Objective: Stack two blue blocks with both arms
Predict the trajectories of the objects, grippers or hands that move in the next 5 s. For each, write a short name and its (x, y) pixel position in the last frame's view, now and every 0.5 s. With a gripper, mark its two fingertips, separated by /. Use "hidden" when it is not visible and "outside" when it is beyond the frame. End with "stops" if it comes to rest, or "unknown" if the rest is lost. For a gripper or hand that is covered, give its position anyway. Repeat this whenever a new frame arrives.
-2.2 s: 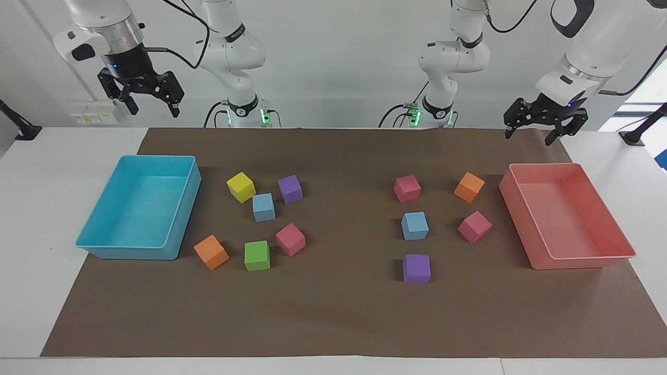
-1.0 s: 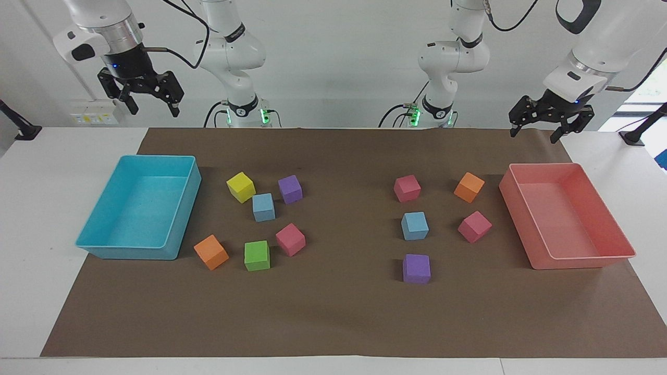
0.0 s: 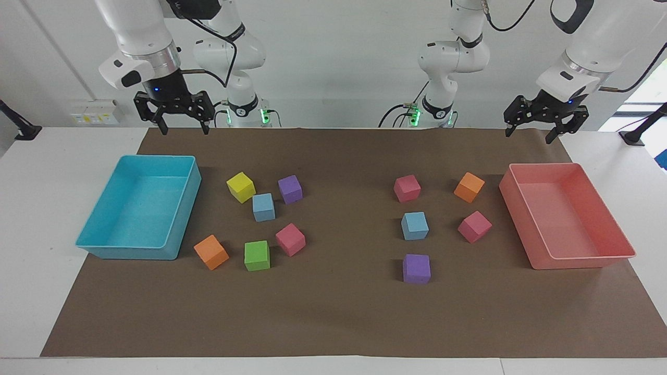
robot's right gripper: (167, 132)/(205, 132) (197, 157)/(233, 154) (213, 173)/(246, 169) (237, 195)/(267, 190) (246, 204)/(275, 198) (248, 210)/(276, 202) (246, 211)/(273, 204) (245, 211)/(272, 205) (248, 213)/(273, 207) (253, 213)/(269, 209) (251, 214)/(269, 209)

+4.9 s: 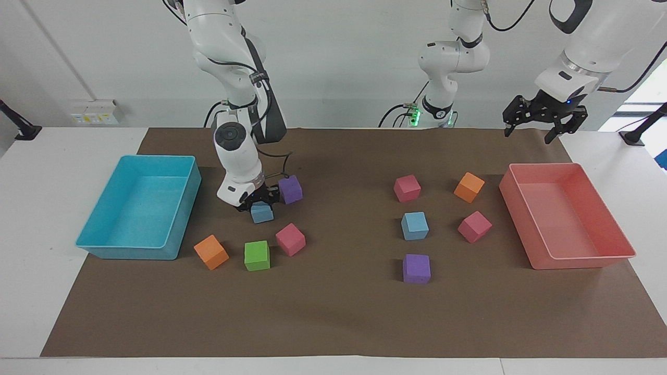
blue block: (262, 209) (256, 201) (265, 195) (293, 193) (324, 198) (346, 205) (352, 208) stops
robot's right gripper: (252, 214)/(269, 209) (247, 204)/(265, 199) (253, 196)/(272, 192) (278, 193)/(297, 190) (316, 200)/(335, 198) (337, 208)/(355, 206) (343, 210)/(360, 208) (344, 214)/(361, 212) (342, 216)/(359, 214) (341, 216)/(360, 214) (337, 214)/(365, 211)

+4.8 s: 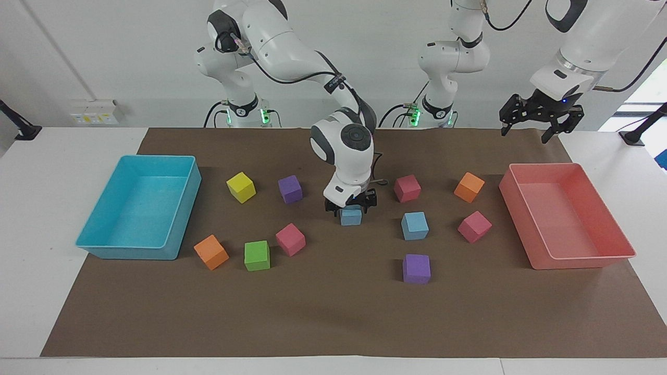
robot's left gripper: (507, 133)/(545, 139) (507, 132)/(545, 139) (493, 133)/(531, 138) (470, 144)/(508, 149) (443, 172)/(478, 176) (414, 200)/(445, 201) (407, 218)/(437, 218) (406, 226)/(435, 225) (404, 231)/(432, 229) (404, 231)/(431, 229) (409, 232)/(425, 231)
robot's right gripper: (336, 215)/(363, 213) (337, 205)/(367, 202) (310, 189)/(342, 184) (298, 199)/(326, 189) (306, 202)/(331, 193) (316, 204)/(326, 201) (322, 207)/(322, 207) stops

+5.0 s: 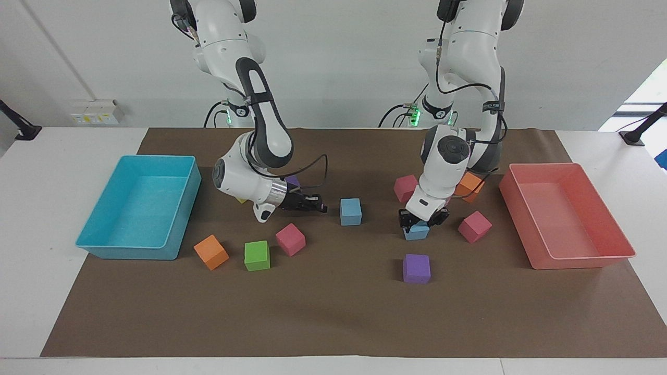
blue block: (416, 226) (416, 226) (411, 215) (390, 206) (374, 203) (362, 203) (356, 204) stops
robot's left gripper: (409, 232)/(425, 231) (409, 232)/(425, 231) (408, 221)/(425, 221) (380, 209)/(398, 208) (366, 206)/(384, 206) (348, 205)/(366, 205) stops

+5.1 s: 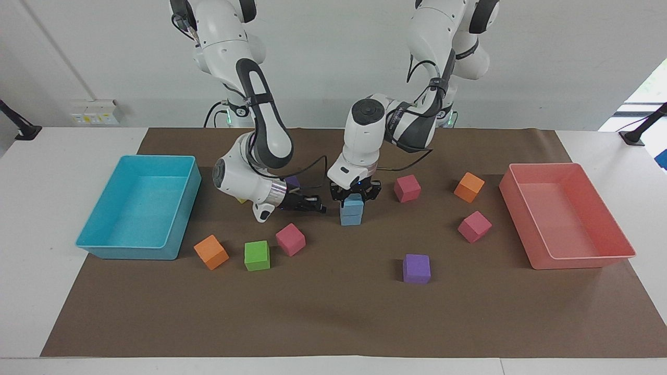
robot's left gripper: (344, 207)/(361, 206) (344, 207)/(361, 206) (342, 206)/(363, 206) (338, 205)/(367, 204) (339, 201)/(368, 201) (355, 188)/(386, 188) (406, 172)/(439, 174) (455, 157)/(489, 159) (491, 134)/(527, 137) (509, 133)/(546, 134) (509, 132)/(545, 133)
robot's right gripper: (324, 211)/(324, 211) (324, 211)/(324, 211) (324, 211)/(324, 211) (324, 211)/(324, 211) (324, 211)/(324, 211) (324, 211)/(324, 211) (313, 212)/(318, 210) (281, 206)/(307, 201) (244, 196)/(276, 189) (201, 170)/(238, 166) (159, 132)/(199, 132)

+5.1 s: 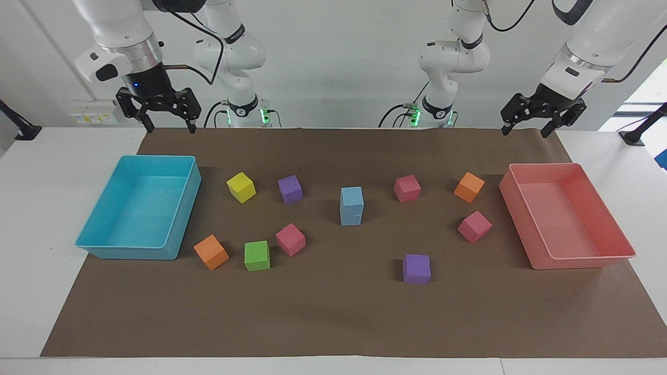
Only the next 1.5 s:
robot's right gripper: (152, 129)/(191, 130) (139, 122)/(176, 124) (136, 122)/(174, 125) (137, 117)/(175, 119)

